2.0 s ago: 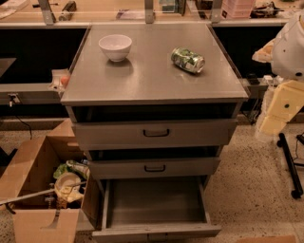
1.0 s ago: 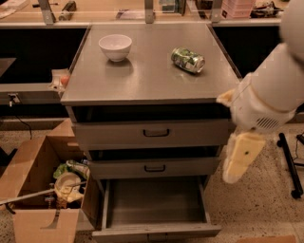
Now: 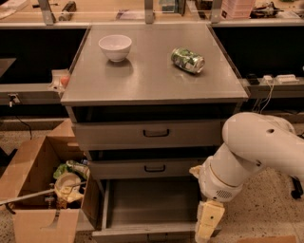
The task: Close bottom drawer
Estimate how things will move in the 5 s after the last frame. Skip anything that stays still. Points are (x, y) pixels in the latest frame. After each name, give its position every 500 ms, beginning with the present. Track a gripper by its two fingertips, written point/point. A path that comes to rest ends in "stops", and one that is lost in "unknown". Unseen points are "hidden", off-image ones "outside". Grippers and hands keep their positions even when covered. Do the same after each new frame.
robot gripper: (190, 171)/(200, 241) (188, 178)/(198, 241) (182, 198)/(192, 241) (181, 220)/(186, 241) (179, 240)/(181, 241) (178, 241)/(180, 241) (177, 241)/(179, 241) (179, 241)/(181, 241) (180, 241)/(182, 241) stops

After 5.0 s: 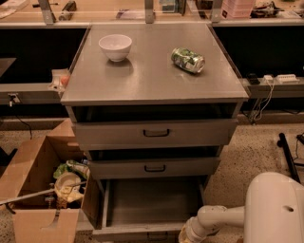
grey drawer with black handle: (156, 208) (156, 208) (155, 204) (155, 200) (155, 200) (155, 200) (155, 198) (155, 198) (155, 198) (154, 194) (154, 190)
robot gripper: (180, 240)/(181, 241) (179, 236)/(181, 241) (179, 227)/(184, 241) (180, 221)/(184, 241) (179, 224)/(181, 241) (179, 223)/(179, 227) (178, 220)/(179, 223) (178, 220)/(179, 223) (178, 220)/(179, 223) (179, 210)/(182, 237) (179, 204)/(183, 233)

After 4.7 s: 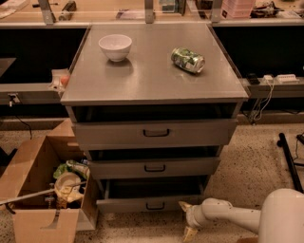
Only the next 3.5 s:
robot gripper: (179, 203)/(185, 240) (179, 205)/(182, 229) (178, 207)/(180, 218) (178, 207)/(178, 210) (177, 203)/(178, 207) (177, 201)/(178, 205) (177, 201)/(177, 206) (177, 200)/(177, 208)

